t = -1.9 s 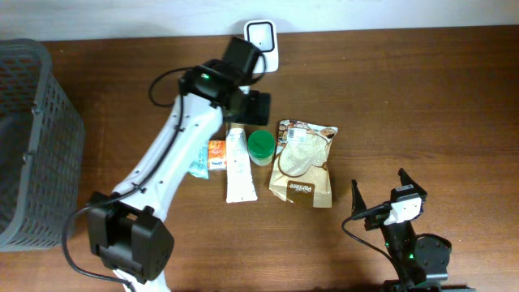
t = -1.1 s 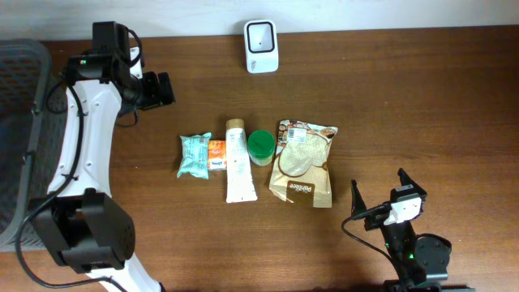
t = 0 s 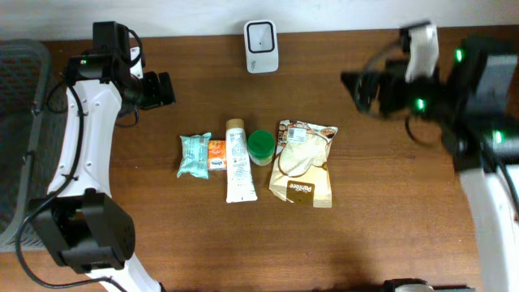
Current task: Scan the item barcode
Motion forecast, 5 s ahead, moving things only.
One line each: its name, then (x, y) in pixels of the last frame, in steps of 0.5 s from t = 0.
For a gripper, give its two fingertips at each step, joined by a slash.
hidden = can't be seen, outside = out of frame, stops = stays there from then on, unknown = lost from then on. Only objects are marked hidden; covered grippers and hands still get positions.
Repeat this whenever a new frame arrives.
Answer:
green-lidded jar: (261, 148) (261, 148) (261, 148) (261, 148) (263, 148) (263, 151) (264, 154) (266, 157) stops
robot's right gripper: (344, 79)/(382, 67) (264, 93)/(290, 77) (243, 139)/(276, 133) (248, 149)/(274, 146) (254, 153)/(269, 139) (258, 155)/(265, 137) (275, 163)/(270, 141) (278, 166)/(266, 142) (247, 150)/(266, 119) (252, 148)/(289, 146) (254, 154)/(286, 154)

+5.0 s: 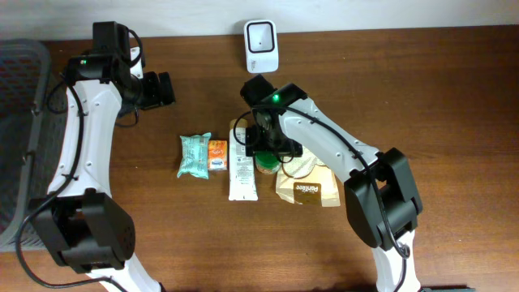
green-lidded jar: (267, 157) (267, 152) (266, 152) (266, 152) (266, 152) (266, 152) (269, 152) (272, 154) (275, 145) (274, 113) hidden
robot's right gripper: (254, 154)/(286, 154) (258, 153)/(275, 145) (266, 159)/(267, 136) (261, 163)/(262, 132) (238, 142)/(267, 120) (246, 154)/(279, 138) (253, 156)/(280, 140) (258, 154)/(277, 142) (256, 146)/(274, 136) (275, 92)/(285, 98) (279, 88)/(286, 96)

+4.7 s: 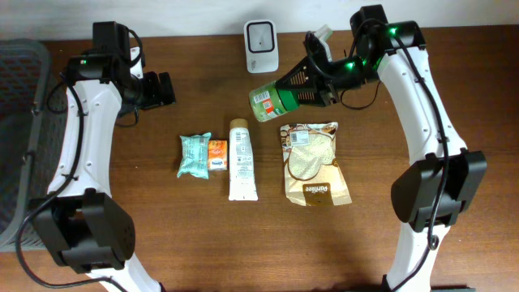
green-lidded jar: (273, 101) hidden hidden (265, 12) (265, 12) (264, 12) hidden (366, 121) (391, 129) (407, 134) (407, 134)
robot's right gripper: (279, 87)/(286, 96) (276, 99)/(288, 102) (258, 46)/(274, 34) (257, 20)/(265, 4) (269, 23)/(274, 7) (260, 30)/(265, 14) (284, 38)/(300, 20) (335, 108)/(354, 104) (394, 115)/(412, 120) (398, 122)/(423, 130) (387, 89)/(417, 100)

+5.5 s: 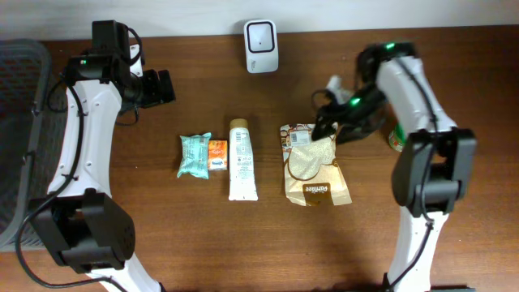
beige and brown food pouch: (313, 165) (313, 165) (313, 165) (313, 165) (318, 162) (320, 161) (320, 160) (312, 152) (301, 152) (299, 152) (295, 151)
robot's left gripper: (132, 105)/(170, 94) (134, 106)/(172, 95) (137, 104)/(176, 95) (169, 93)/(207, 91) (237, 107)/(262, 113) (294, 114)/(310, 131) (318, 137)/(327, 160) (289, 131)/(307, 137) (283, 142)/(292, 141) (283, 145)/(292, 144) (279, 147)/(288, 146)
robot's right gripper: (312, 140)/(332, 143) (258, 168)/(281, 162) (253, 168)/(288, 160) (275, 195)/(279, 195) (320, 175)/(324, 177) (362, 127)/(368, 130) (361, 130)/(369, 134) (361, 138)/(372, 143) (331, 150)/(350, 159) (317, 144)/(334, 151) (298, 139)/(311, 145)

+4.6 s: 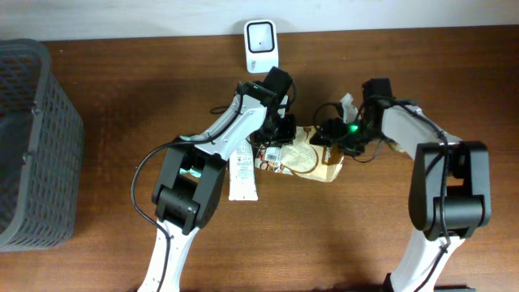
beige and brown food pouch: (299, 152) (294, 151) (288, 150) (288, 157) (296, 157) (331, 133) (334, 119) (326, 86) (320, 46) (299, 32) (268, 12)
small orange packet: hidden hidden (217, 155) (211, 156) (205, 157) stops
teal packet: (194, 156) (194, 156) (194, 156) (188, 157) (182, 157) stops
robot's left gripper: (283, 146)/(292, 144) (279, 147)/(287, 146) (277, 147)/(281, 147) (279, 117)/(282, 117) (206, 73)/(217, 70) (164, 77)/(203, 69) stops
robot's right gripper: (309, 142)/(326, 148) (296, 138)/(309, 143) (295, 140)/(298, 141) (284, 152)/(284, 152) (306, 144)/(306, 144) (354, 125)/(354, 125) (371, 116)/(371, 116) (338, 45)/(338, 45) (330, 47)/(330, 47) (338, 10)/(338, 10) outside

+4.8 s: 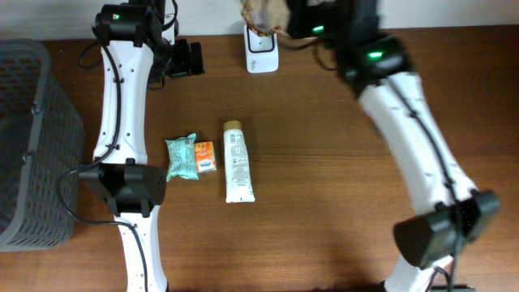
beige and brown food pouch: (269, 11) (266, 12) (263, 13) (259, 14) (257, 18) (257, 26) (282, 52) (324, 89) (365, 126) (397, 158) (410, 181)
robot's right gripper: outside outside outside (253, 4)/(254, 3) (253, 8)/(253, 7) (247, 20)/(247, 20) outside outside (353, 78)/(354, 78) (426, 146)/(426, 147) (417, 120)/(442, 134)

